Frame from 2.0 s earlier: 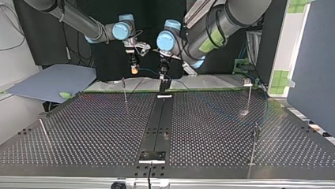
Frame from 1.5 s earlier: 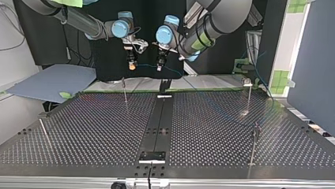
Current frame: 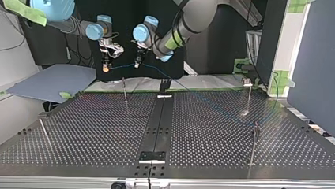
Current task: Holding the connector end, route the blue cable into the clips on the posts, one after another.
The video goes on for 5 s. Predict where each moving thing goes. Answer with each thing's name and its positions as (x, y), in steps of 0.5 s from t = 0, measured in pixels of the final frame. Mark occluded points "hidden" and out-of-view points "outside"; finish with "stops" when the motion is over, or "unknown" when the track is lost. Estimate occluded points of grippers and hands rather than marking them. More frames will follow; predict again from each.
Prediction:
robot's left gripper: (136, 66) (132, 70) (131, 69) (127, 75) (129, 72) (128, 75) (129, 78) (128, 82) (130, 83) stops
robot's right gripper: (108, 68) (102, 69) (103, 71) (99, 72) (99, 75) (98, 78) (97, 81) (98, 83) (97, 83) (95, 83) (93, 83)

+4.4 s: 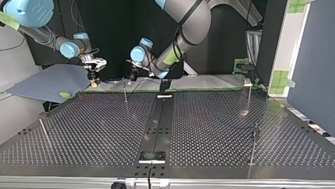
blue cable: (197, 97) (196, 98) (196, 99) (195, 101) (195, 103) (194, 105) (193, 107) (192, 108) (192, 108) (193, 106) (195, 105)
robot's left gripper: (129, 83) (131, 84) (133, 85) (133, 89) (136, 92) (138, 93) (141, 99) (139, 98) (138, 94) (140, 91) (140, 84)
robot's right gripper: (96, 83) (93, 83) (94, 82) (94, 83) (93, 86) (92, 90) (91, 93) stops

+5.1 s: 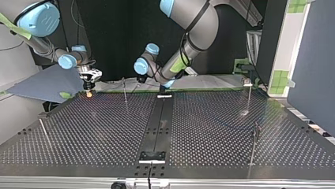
blue cable: (195, 104) (196, 101) (196, 98) stops
robot's left gripper: (140, 84) (137, 80) (131, 74) (129, 74) (127, 75) (127, 74) (125, 75) (127, 82) (131, 84) (136, 83) (142, 80)

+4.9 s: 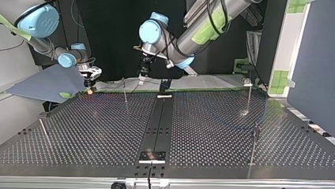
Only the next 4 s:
robot's left gripper: (141, 80) (146, 77) (153, 70) (158, 64) (164, 52) (170, 46) stops
robot's right gripper: (92, 90) (92, 90) (92, 89) (90, 91) (83, 94) stops

